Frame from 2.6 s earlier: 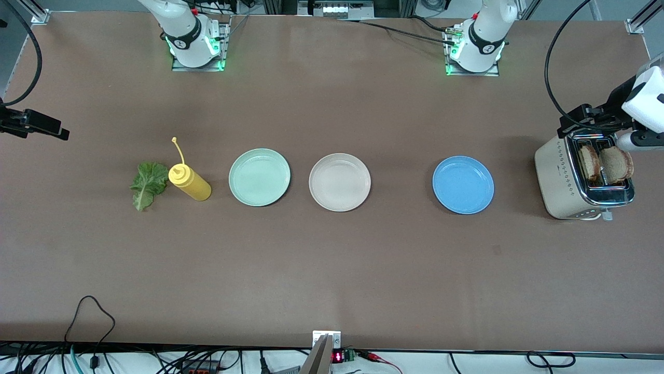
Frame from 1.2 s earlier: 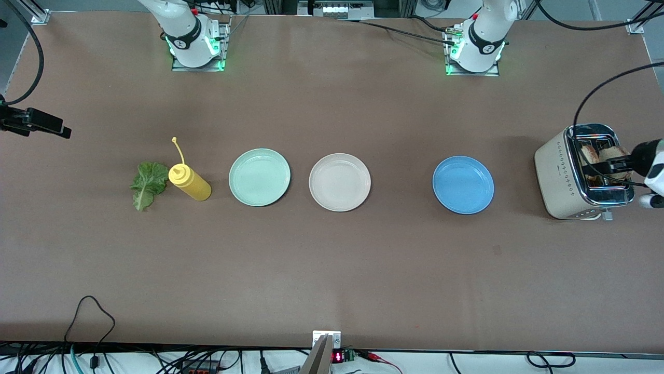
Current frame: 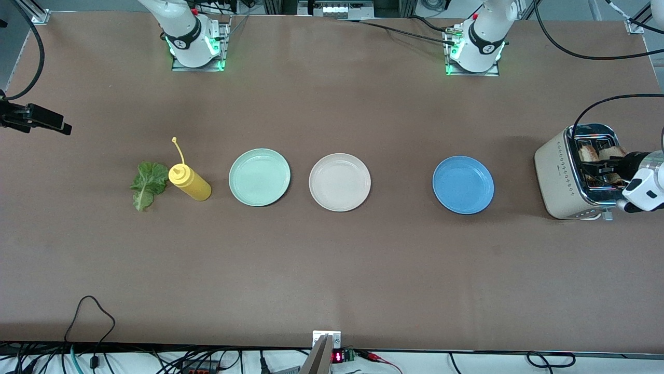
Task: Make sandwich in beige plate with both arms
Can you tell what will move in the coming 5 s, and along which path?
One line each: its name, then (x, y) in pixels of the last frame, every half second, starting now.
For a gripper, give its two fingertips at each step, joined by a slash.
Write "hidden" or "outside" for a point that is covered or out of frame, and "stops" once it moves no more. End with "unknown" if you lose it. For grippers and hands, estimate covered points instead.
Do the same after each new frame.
bread slice: (586, 165) (586, 165) (591, 162) (596, 152) (582, 137) (478, 149) (413, 159) (371, 168) (336, 176) stops
robot's left gripper: (583, 163)/(611, 159) (587, 161)/(597, 159) (595, 157)/(598, 157) (630, 139)/(634, 139) (592, 125)/(596, 126) (474, 132)/(477, 134) (402, 153)/(405, 154) (352, 168)/(354, 168) (339, 165)/(341, 165) stops
robot's right gripper: (31, 129)/(68, 131) (31, 129)/(68, 131) (31, 129)/(68, 131) (31, 129)/(68, 131) (31, 129)/(68, 131) (30, 129)/(67, 132) (44, 138)/(79, 141) (60, 149)/(92, 152) (84, 171)/(113, 165) (110, 183)/(132, 166) (136, 190)/(152, 167)

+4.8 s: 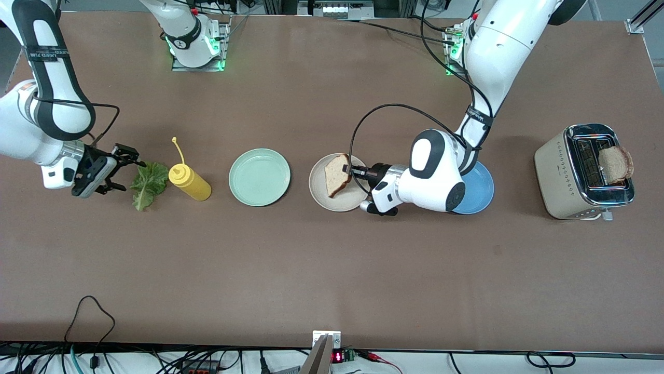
yellow squeeze bottle: (190, 182) (190, 182) (190, 182) (190, 182) (190, 182) (190, 182) (190, 183) (192, 187) (196, 194) (208, 199) (232, 192)
robot's left gripper: (343, 167)/(345, 168) (337, 164)/(339, 165) (338, 167)/(340, 168) (338, 169)/(339, 169) (346, 176)/(349, 177) (354, 178)/(367, 181) (372, 179)/(390, 184) (424, 192)/(448, 198) (485, 201)/(518, 210) (538, 193)/(580, 193) (578, 159)/(624, 156)
robot's right gripper: (124, 188)/(143, 166) (147, 192)/(161, 167) (158, 187)/(169, 161) (164, 183)/(173, 157) (172, 197)/(181, 171) (183, 199)/(191, 172) (191, 198)/(197, 173) (197, 196)/(201, 178) (201, 209)/(206, 192) (205, 208)/(212, 192) (231, 200)/(239, 184)

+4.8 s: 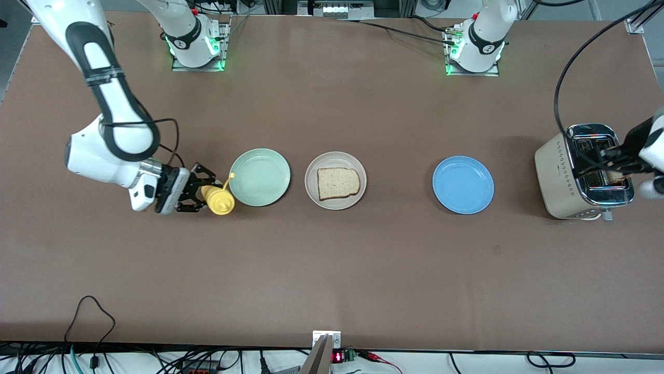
yellow squeeze bottle: (217, 198) (251, 183) (274, 168) (293, 156) (305, 153) (310, 160) (308, 165) (279, 181) (238, 176) (196, 166) (181, 165)
robot's left gripper: (574, 176)/(619, 173) (570, 148)/(614, 145) (567, 147)/(610, 144) (575, 153)/(613, 148) (569, 152)/(607, 149) (570, 151)/(611, 148) (576, 151)/(618, 150) (572, 153)/(615, 152) stops
robot's right gripper: (216, 204)/(223, 188) (249, 190)/(257, 173) (266, 171)/(275, 155) (277, 161)/(287, 146) (292, 158)/(300, 143) (298, 169)/(306, 154) (297, 173)/(305, 159) (263, 192)/(273, 177) (231, 186)/(239, 169) (192, 180)/(197, 161) (184, 179)/(187, 161)

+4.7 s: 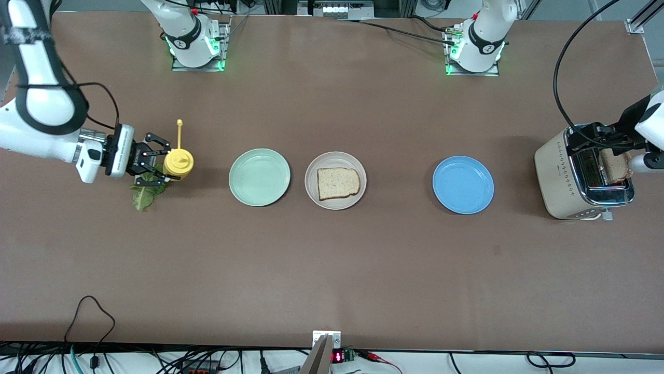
yellow squeeze bottle: (178, 163) (183, 166) (191, 168) (193, 169) (195, 170) (193, 171) stops
robot's right gripper: (180, 177)/(184, 159) (187, 179)/(190, 162) (196, 180)/(199, 163) (198, 180)/(201, 164) (200, 181)/(203, 165) (200, 182)/(203, 165) (196, 186)/(200, 164) (184, 188)/(190, 165) (168, 189)/(175, 163) (140, 191)/(150, 165) (111, 198)/(124, 175)

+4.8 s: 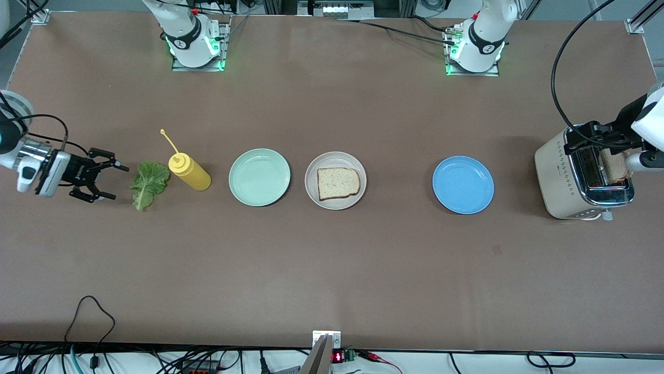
robot's right gripper: (114, 197)/(126, 172) (100, 197)/(118, 182) (98, 187)/(123, 186) (100, 184)/(127, 190) (109, 188)/(136, 195) (110, 192)/(137, 199) (120, 195)/(146, 201) (124, 197)/(148, 202) (129, 198)/(149, 201) (138, 200)/(140, 200) (137, 201)/(138, 201)

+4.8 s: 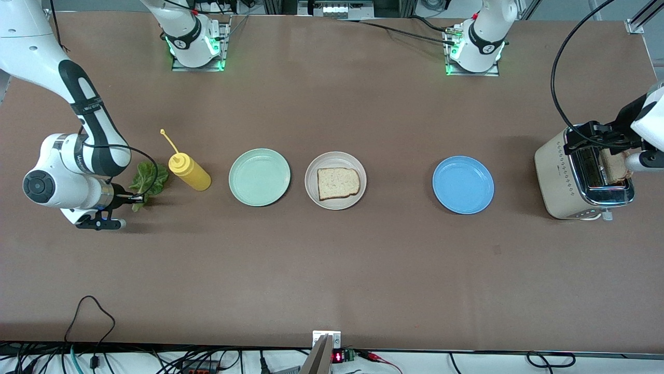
green lettuce leaf: (148, 183) (140, 170) (132, 156) (143, 148) (207, 153) (271, 158) (321, 172) (342, 176) (342, 179) stops
robot's right gripper: (138, 200)/(139, 200) (131, 203)/(132, 203) (120, 190)/(122, 190) (113, 163)/(114, 163) (165, 167)/(166, 168) (251, 174)/(253, 175) (298, 182)/(299, 183) (321, 184)/(322, 185) (320, 185)/(322, 188) (309, 181)/(319, 199) (262, 178)/(282, 199)

